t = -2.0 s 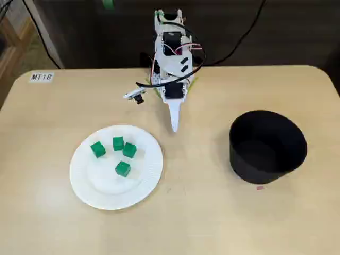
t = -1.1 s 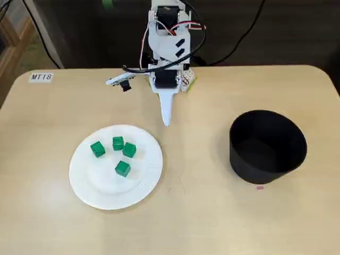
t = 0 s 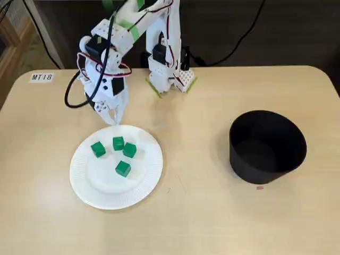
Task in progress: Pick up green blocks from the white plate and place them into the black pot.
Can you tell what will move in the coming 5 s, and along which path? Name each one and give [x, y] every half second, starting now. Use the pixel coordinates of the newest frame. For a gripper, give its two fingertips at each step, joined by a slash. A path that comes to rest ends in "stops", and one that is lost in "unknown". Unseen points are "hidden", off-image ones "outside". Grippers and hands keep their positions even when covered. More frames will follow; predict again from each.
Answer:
green block: [98, 149] [98, 149] [98, 149] [97, 151] [144, 145] [275, 126] [271, 132] [269, 140] [265, 168] stops
gripper: [114, 124]/[114, 124] [111, 134]/[92, 145] [105, 143]/[87, 155] [100, 152]/[93, 156] [153, 152]/[149, 152] [276, 133]/[285, 133] [269, 132]/[279, 135] [269, 126]/[305, 134] [212, 120]/[212, 120] [141, 107]/[141, 107] [126, 114]/[126, 114]

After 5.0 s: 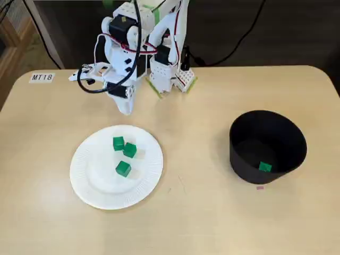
green block: [118, 143] [118, 143] [118, 143] [118, 143] [119, 143] [116, 145] [110, 150] [219, 135] [280, 133] [264, 134] [242, 150]
gripper: [126, 114]/[126, 114] [117, 122]/[117, 122] [107, 126]/[105, 133] [112, 126]/[108, 146] [120, 127]/[118, 147] [121, 135]/[120, 143] [112, 146]/[109, 152] [179, 142]/[179, 142] [276, 134]/[286, 134] [260, 132]/[271, 135] [251, 130]/[255, 132]

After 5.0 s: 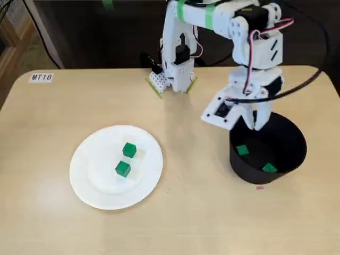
green block: [123, 169] [123, 169] [123, 169] [123, 169] [123, 169] [123, 169] [124, 168] [131, 162] [176, 140] [271, 112] [272, 137]
green block: [130, 150] [130, 150] [130, 150] [130, 150] [129, 150] [129, 151] hidden hidden [118, 149] stops
gripper: [251, 130]/[255, 132] [159, 138]/[159, 138] [137, 138]/[137, 138] [135, 142]/[119, 157] [130, 150]/[114, 164] [127, 159]/[113, 171] [128, 162]/[115, 173] [123, 167]/[117, 172] [199, 133]/[200, 132] [271, 116]/[280, 116] [271, 141]/[279, 141]

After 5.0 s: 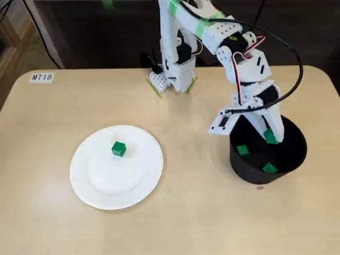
green block: [269, 169] [274, 166] stops
green block: [272, 137] [261, 167] [259, 161] stops
green block: [118, 149] [118, 149] [118, 149] [118, 149] [118, 149] [118, 149] [116, 151] [112, 156] [189, 132] [243, 117] [262, 116]
gripper: [271, 141]/[279, 141] [263, 146]/[287, 148] [191, 130]/[191, 130] [136, 119]/[136, 119] [129, 131]/[124, 137] [121, 136]/[105, 158] [123, 142]/[110, 163] [115, 154]/[110, 160] [154, 156]/[151, 154] [259, 114]/[265, 109] [268, 120]/[274, 116]

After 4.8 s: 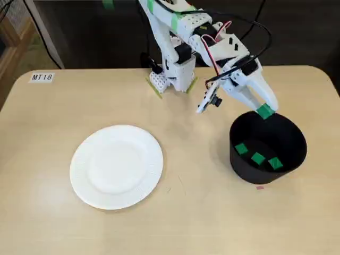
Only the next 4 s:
green block: [258, 159] [258, 159] [259, 166] stops
green block: [266, 110] [257, 125] [267, 151] stops
gripper: [270, 115]/[276, 110] [261, 129]/[268, 125] [257, 131]/[274, 124] [209, 98]/[209, 98] [175, 86]/[175, 86] [178, 122]/[178, 122] [175, 127]/[175, 127] stops

